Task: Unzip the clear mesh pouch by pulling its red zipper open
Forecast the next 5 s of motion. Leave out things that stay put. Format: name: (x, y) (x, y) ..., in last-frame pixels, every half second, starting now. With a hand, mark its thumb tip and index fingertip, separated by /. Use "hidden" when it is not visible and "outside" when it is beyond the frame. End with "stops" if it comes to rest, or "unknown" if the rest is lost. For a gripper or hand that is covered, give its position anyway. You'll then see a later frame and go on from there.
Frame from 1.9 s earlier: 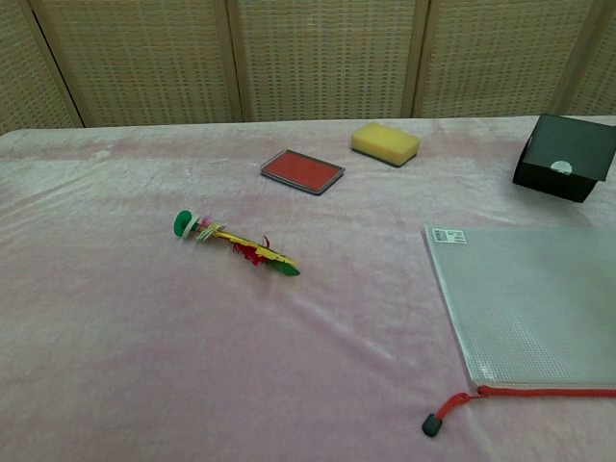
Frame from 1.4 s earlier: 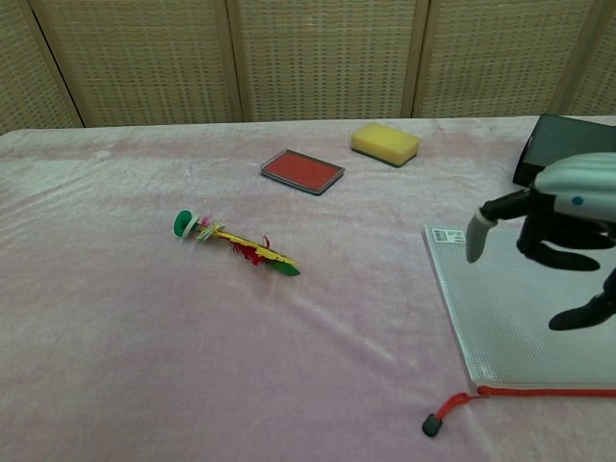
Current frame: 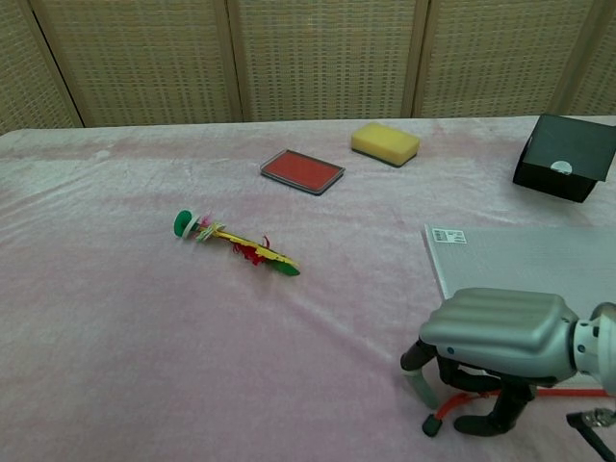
clear mesh pouch with red zipper: (587, 306) (587, 306) (585, 304) (577, 299) (542, 289) (496, 283) (478, 280) (471, 275) (466, 270) (460, 268) (458, 269)
left robot hand: outside outside outside outside outside outside outside (134, 225)/(181, 120) (246, 223)/(286, 142) (287, 218)/(318, 150) (314, 219)/(336, 162)
right robot hand: (456, 424)/(435, 406) (455, 414)/(450, 404) (451, 393)/(448, 384) (438, 346)/(435, 337) (392, 230)/(390, 220) (338, 170)/(336, 161) (330, 146)/(331, 135) (328, 126)/(331, 113) (316, 106)/(319, 93) (308, 93)/(310, 80) (314, 90)/(315, 77)

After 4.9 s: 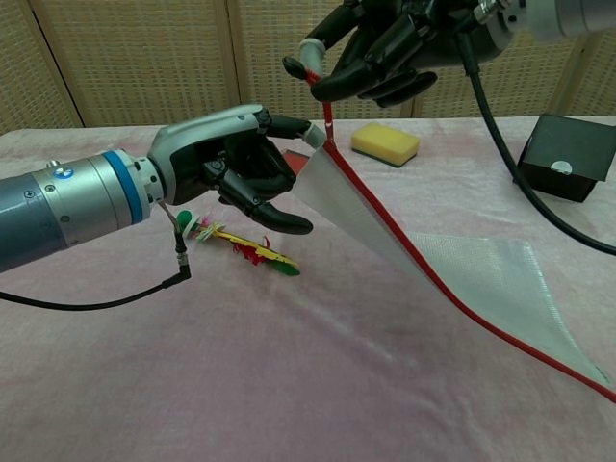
clear mesh pouch with red zipper: (460, 268) (448, 272) (439, 253) (406, 234) (388, 202) (351, 145) (326, 110) (311, 97) (307, 95) (264, 248) (234, 260)
left robot hand: (311, 228)/(337, 160) (324, 185)/(332, 173) (325, 165)/(330, 154) (314, 128)/(319, 121) (313, 98)/(314, 93) (281, 38)/(281, 32) (247, 4)/(248, 1) (219, 0)/(221, 0) (210, 0)/(212, 0) (197, 0)/(212, 0) (75, 33)/(111, 0)
right robot hand: (313, 91)/(314, 78) (320, 85)/(321, 71) (339, 97)/(341, 84) (368, 123)/(364, 112) (368, 138)/(365, 126) (411, 167)/(406, 157) (457, 191)/(451, 181) (493, 210)/(488, 200) (500, 216)/(497, 207) (535, 237)/(460, 147) (589, 154)/(552, 70)

